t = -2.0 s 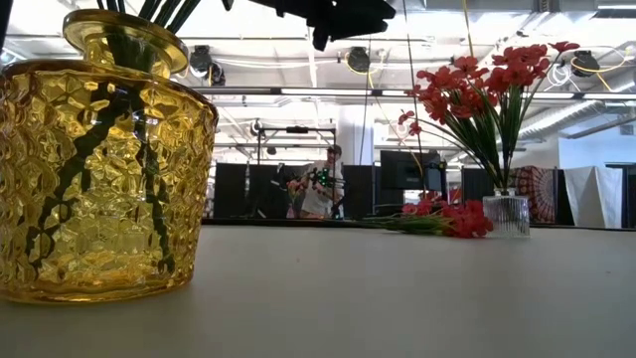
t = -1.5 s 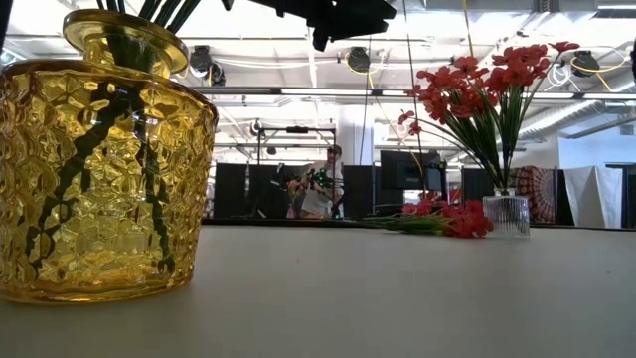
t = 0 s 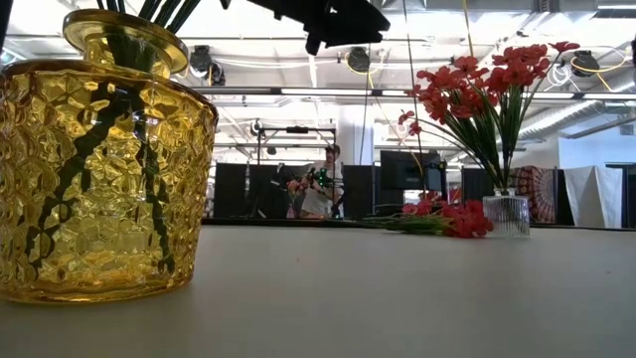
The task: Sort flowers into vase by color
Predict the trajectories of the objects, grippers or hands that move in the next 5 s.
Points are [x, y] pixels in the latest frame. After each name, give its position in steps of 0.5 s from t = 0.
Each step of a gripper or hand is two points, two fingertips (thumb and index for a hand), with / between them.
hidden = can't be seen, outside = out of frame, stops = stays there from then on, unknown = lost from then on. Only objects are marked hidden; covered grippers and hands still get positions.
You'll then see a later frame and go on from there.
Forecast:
robot's left gripper: [382, 38]/[389, 28] [362, 64]/[372, 54] [359, 81]/[371, 73] [369, 147]/[382, 142] [368, 198]/[382, 194] [368, 211]/[382, 208] [367, 214]/[382, 211] [355, 216]/[370, 216] [358, 217]/[374, 216] [360, 232]/[373, 232] [367, 231]/[368, 231]

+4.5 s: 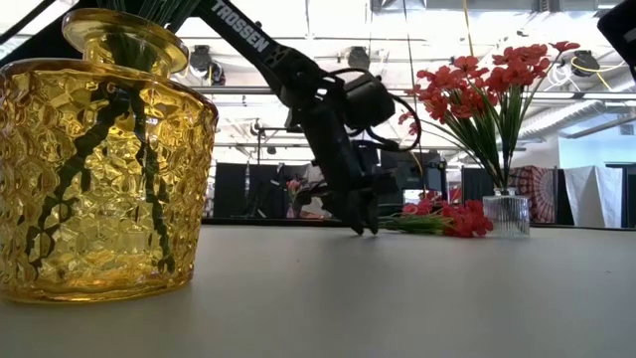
red flower sprig: [413, 210] [418, 209] [417, 190] [402, 129] [396, 60] [413, 11] hidden hidden hidden hidden hidden
robot's left gripper: [360, 232]/[373, 232] [367, 231]/[368, 231] [369, 189]/[369, 189] [343, 121]/[343, 121] [328, 68]/[328, 68] outside outside outside outside outside outside

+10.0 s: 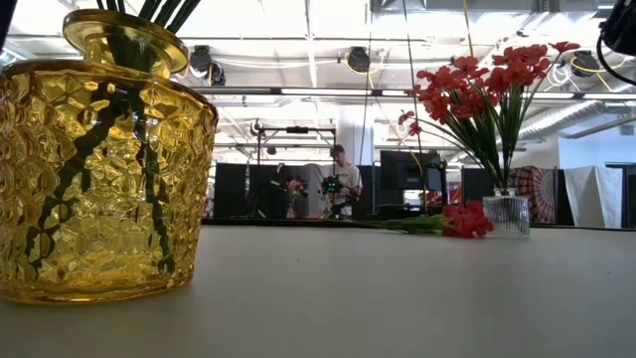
robot's left gripper: outside outside [371, 34]/[382, 29] [359, 87]/[365, 83] [372, 160]/[374, 163] [375, 190]/[376, 197] [358, 202]/[357, 210] [367, 200]/[367, 209] [365, 183]/[365, 195] [371, 134]/[376, 142] [396, 98]/[403, 105]
robot's right gripper: outside outside outside outside outside outside outside outside outside [597, 124]/[572, 126] [538, 173]/[540, 153]

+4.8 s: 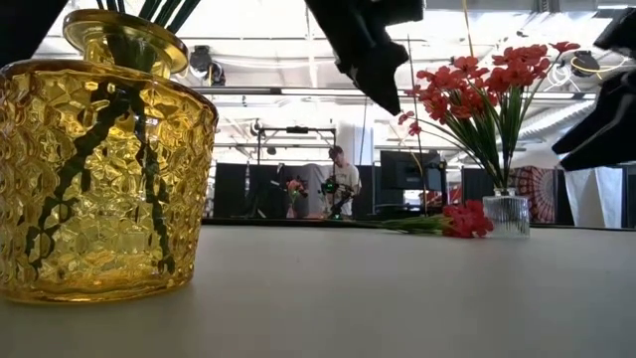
black handheld device: hidden hidden hidden hidden hidden [198, 26] [383, 62] [439, 31] [328, 35] [349, 100] [389, 138]
human hand: outside outside outside outside outside outside outside outside [251, 0]/[335, 87] [201, 28]/[340, 226] [215, 16]/[395, 254]
robot's left gripper: [388, 106]/[395, 114] [404, 87]/[410, 95] [399, 104]/[405, 111] [371, 147]/[375, 148] [364, 192]/[368, 192] [345, 214]/[350, 214] [363, 203]/[368, 204] [374, 183]/[381, 184] [359, 193]/[365, 193] [351, 210]/[356, 207] [366, 208]/[371, 204]
robot's right gripper: [559, 161]/[552, 146] [518, 181]/[525, 157] [525, 197]/[527, 167] [540, 211]/[537, 181] [536, 215]/[531, 186] [532, 217]/[526, 190] [535, 220]/[528, 192] [535, 220]/[528, 192] [534, 220]/[528, 192] [536, 222]/[529, 195] [540, 226]/[531, 199]

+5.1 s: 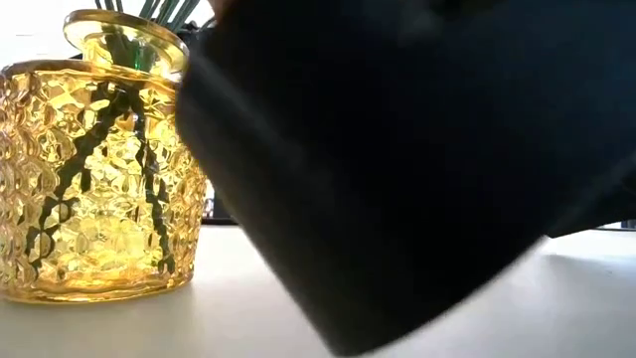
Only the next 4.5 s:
black handheld device: [397, 144] [406, 169] [395, 162] [370, 145] [399, 167] [404, 169] [411, 171] stops
robot's right gripper: [541, 227]/[531, 200] [541, 239]/[529, 217] [510, 237]/[508, 216] [463, 237]/[474, 226] [435, 229]/[454, 220] [407, 198]/[424, 187] [414, 211]/[431, 196] [413, 230]/[427, 214] stops

